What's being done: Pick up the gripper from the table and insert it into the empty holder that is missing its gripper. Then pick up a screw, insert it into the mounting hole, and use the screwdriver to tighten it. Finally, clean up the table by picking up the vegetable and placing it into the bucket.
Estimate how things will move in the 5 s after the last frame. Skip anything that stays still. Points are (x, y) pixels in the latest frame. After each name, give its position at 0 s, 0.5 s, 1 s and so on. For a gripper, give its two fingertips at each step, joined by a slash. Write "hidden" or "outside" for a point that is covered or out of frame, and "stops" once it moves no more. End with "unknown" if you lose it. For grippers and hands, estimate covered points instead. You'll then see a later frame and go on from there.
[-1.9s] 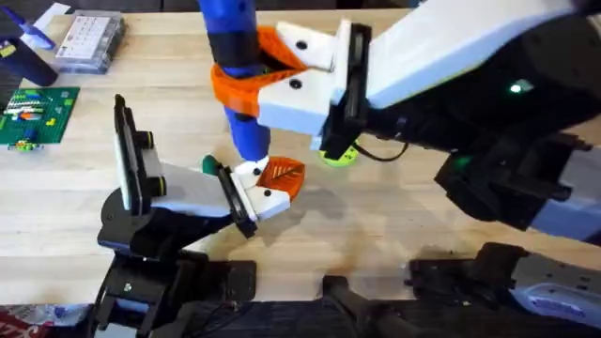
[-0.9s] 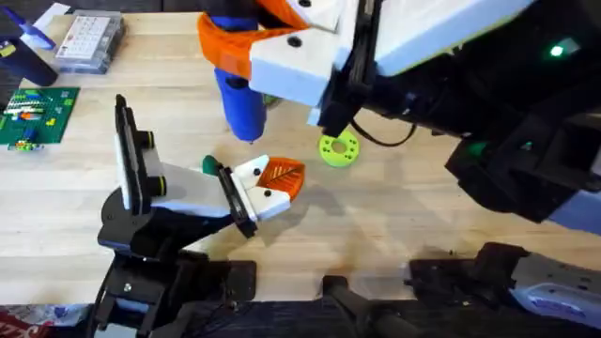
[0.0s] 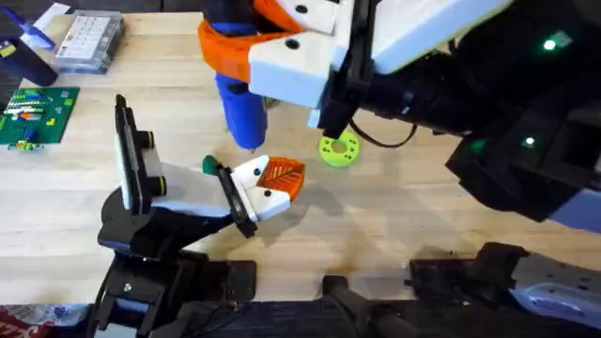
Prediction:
blue electric screwdriver: (234, 42) (234, 55) (234, 68) (233, 69) (231, 71) (231, 72) (230, 74) (233, 77) (237, 81) (238, 84) (236, 89)
robot's right gripper: (205, 18)/(206, 17) (212, 42)/(212, 41) (211, 54)/(212, 54) (210, 58)/(210, 57) (209, 62)/(209, 61) (209, 63)/(209, 62) (206, 65)/(206, 65) (209, 69)/(209, 68) (212, 72)/(212, 71) (216, 80)/(216, 79) (214, 94)/(214, 93)

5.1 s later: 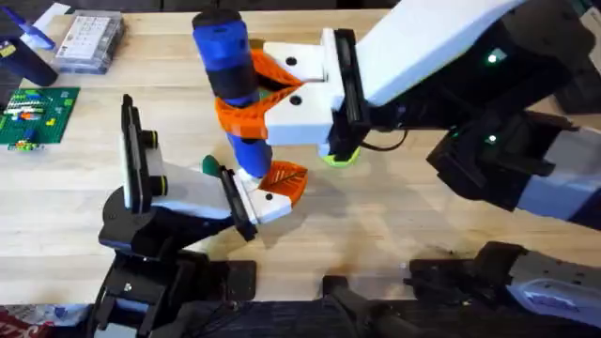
blue electric screwdriver: (236, 90) (233, 90) (243, 68) (251, 60) (249, 65) (241, 69) (241, 70) (240, 68) (241, 69) stops
robot's right gripper: (214, 95)/(214, 95) (210, 96)/(210, 95) (211, 74)/(211, 74) (227, 38)/(227, 37) (228, 56)/(228, 56) (217, 57)/(218, 56) (218, 60)/(218, 59) (216, 55)/(216, 54) (215, 59)/(215, 58) (217, 65)/(218, 64) (219, 66)/(219, 66)

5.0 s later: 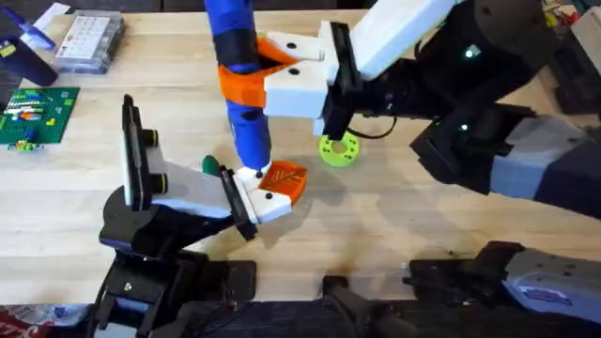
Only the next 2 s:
blue electric screwdriver: (241, 73) (248, 65) (255, 57) (281, 36) (324, 2)
robot's right gripper: (219, 66)/(219, 66) (219, 73)/(219, 72) (227, 71)/(227, 70) (246, 16)/(246, 16) outside

